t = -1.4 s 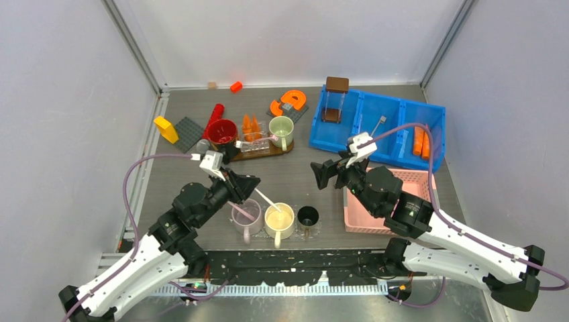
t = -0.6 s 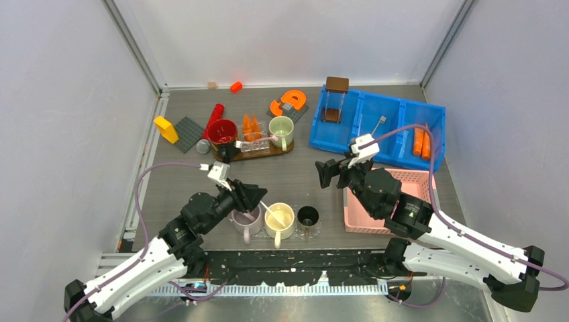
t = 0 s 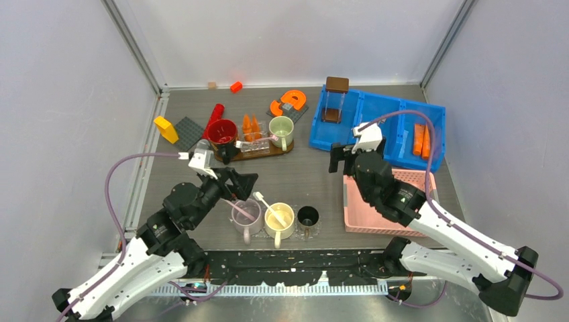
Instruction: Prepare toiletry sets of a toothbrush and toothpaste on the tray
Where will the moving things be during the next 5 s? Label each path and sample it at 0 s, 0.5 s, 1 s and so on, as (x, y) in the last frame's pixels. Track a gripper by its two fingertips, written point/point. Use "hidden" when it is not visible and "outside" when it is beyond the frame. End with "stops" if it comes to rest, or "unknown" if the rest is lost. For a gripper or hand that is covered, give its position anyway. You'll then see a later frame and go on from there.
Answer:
grey toothbrush: hidden hidden hidden (374, 133) (374, 133) (375, 131) (381, 125) (374, 118) (344, 121) (322, 133) (308, 145)
robot's left gripper: (235, 169)/(257, 174) (221, 152)/(249, 158) (208, 145)/(237, 152) (205, 149)/(233, 156) (204, 149)/(232, 156) (203, 149)/(231, 156) (203, 149)/(231, 156) (204, 149)/(232, 156) (214, 143)/(242, 151) (246, 145)/(269, 153) (272, 143)/(291, 146)
robot's right gripper: (333, 150)/(362, 147) (363, 128)/(389, 135) (374, 126)/(391, 135) (367, 134)/(379, 140) (367, 137)/(375, 141) (372, 139)/(373, 140) (383, 125)/(384, 125) (375, 119)/(375, 120) (346, 135)/(347, 135) (327, 153)/(328, 153) (316, 166)/(317, 165)

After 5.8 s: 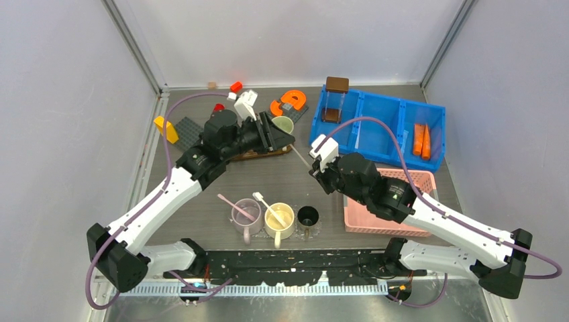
grey toothbrush: (299, 153) (297, 158) (299, 172) (303, 189) (301, 198) (298, 205) stops
robot's left gripper: (288, 139)/(294, 138) (291, 142)/(293, 141) (287, 151)/(290, 152) (293, 170)/(296, 172) (293, 183)/(296, 185) (290, 189)/(294, 191) (284, 186)/(297, 194) (264, 170)/(287, 179) (221, 145)/(248, 146) (212, 147)/(240, 151) (201, 148)/(229, 152)
robot's right gripper: (312, 170)/(313, 170) (309, 176)/(319, 167) (315, 174)/(337, 157) (341, 159)/(370, 151) (353, 155)/(382, 152) (354, 155)/(384, 152) (353, 154)/(383, 152) (351, 153)/(382, 151) (367, 134)/(397, 139) (407, 122)/(428, 136) (411, 138)/(424, 149)

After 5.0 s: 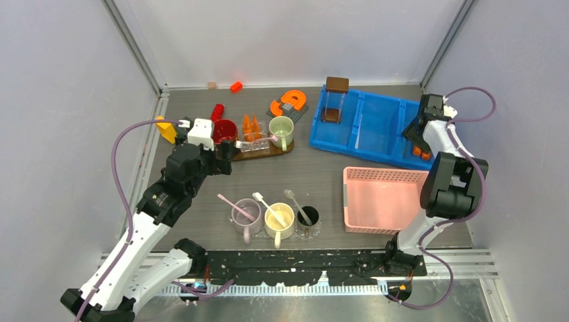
orange toothpaste tube: (419, 140) (419, 140) (418, 139) (416, 137) (415, 136) (415, 136) (415, 135) (416, 134) (419, 122) (404, 109) (379, 103)
robot's left gripper: (201, 148)/(229, 152) (200, 148)/(229, 152) (201, 148)/(229, 152) (202, 148)/(230, 152) (202, 148)/(229, 152) (202, 148)/(230, 152) (202, 148)/(230, 152) (202, 148)/(230, 153) (202, 148)/(230, 153) (204, 148)/(231, 154) (218, 141)/(245, 147)
robot's right gripper: (411, 140)/(424, 150) (411, 148)/(422, 156) (409, 149)/(421, 155) (409, 146)/(414, 149) (411, 140)/(421, 147) (412, 135)/(425, 142) (408, 143)/(419, 148) (409, 144)/(416, 148) (415, 129)/(423, 133) (404, 118)/(413, 122) (371, 119)/(379, 121)

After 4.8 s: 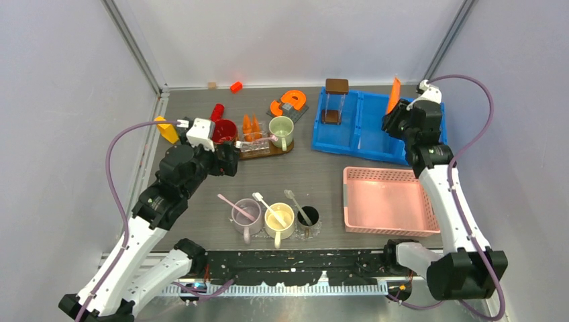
orange toothpaste tube: (393, 100) (345, 110) (312, 128) (297, 138) (293, 141) (293, 141) (279, 141) (247, 151) (242, 177) (240, 201) (244, 205)
robot's left gripper: (212, 146)/(239, 152) (234, 137)/(258, 141) (254, 131)/(274, 127) (273, 122)/(289, 116) (285, 124)/(289, 122) (287, 125)/(287, 124) (271, 122)/(271, 122) (240, 135)/(240, 135) (232, 168)/(233, 168) (241, 182)/(241, 182) (244, 189)/(245, 189)
robot's right gripper: (385, 118)/(393, 121) (344, 132)/(352, 131) (315, 151)/(322, 146) (304, 160)/(312, 154) (305, 160)/(312, 153) (305, 160)/(312, 153) (300, 163)/(318, 148) (306, 162)/(330, 146) (320, 156)/(348, 144) (325, 156)/(354, 144) (327, 156)/(356, 145)

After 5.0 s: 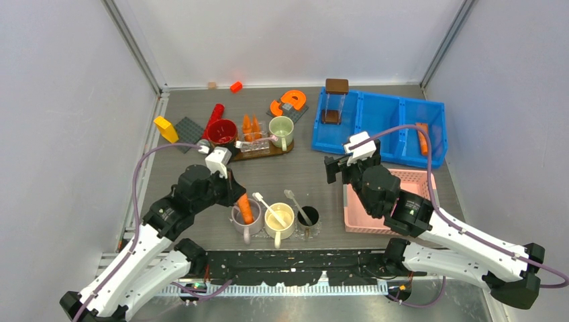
robot's left gripper: (244, 189)/(245, 189) (244, 190)/(248, 191) (235, 185)/(250, 188) (211, 166)/(238, 172) (203, 162)/(232, 167) (196, 163)/(226, 168) stops
robot's right gripper: (327, 156)/(356, 145) (328, 157)/(357, 146) (329, 156)/(359, 146) (346, 139)/(378, 136) (393, 117)/(423, 127) (418, 120)/(442, 134) (419, 132)/(437, 140) (416, 142)/(431, 148) (411, 147)/(426, 153) (411, 148)/(419, 152) (412, 145)/(419, 149)

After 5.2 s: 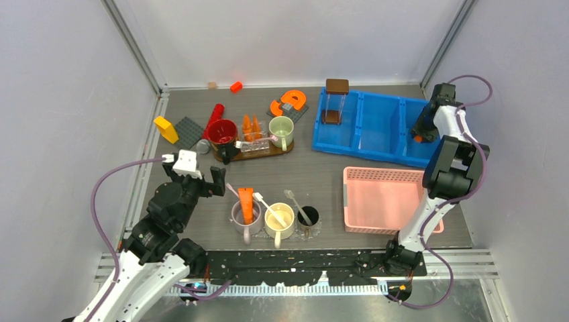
orange toothpaste tube: (423, 126) (428, 114) (408, 100) (376, 102) (342, 114) (316, 131) (307, 138) (304, 140) (304, 141) (299, 143) (290, 145)
robot's left gripper: (194, 163)/(224, 168) (195, 163)/(225, 168) (204, 159)/(233, 166) (219, 148)/(247, 155) (248, 137)/(272, 141) (269, 126)/(289, 124) (284, 124)/(298, 120) (291, 124)/(296, 122) (294, 126)/(298, 124) (296, 125)/(296, 125) (274, 128)/(275, 128)
robot's right gripper: (415, 138)/(423, 141) (419, 123)/(427, 128) (397, 113)/(406, 116) (368, 128)/(377, 128) (341, 142)/(349, 139) (325, 155)/(332, 150) (317, 162)/(324, 156) (315, 163)/(322, 157) (315, 164)/(322, 157) (315, 163)/(322, 157) (314, 167)/(335, 150)

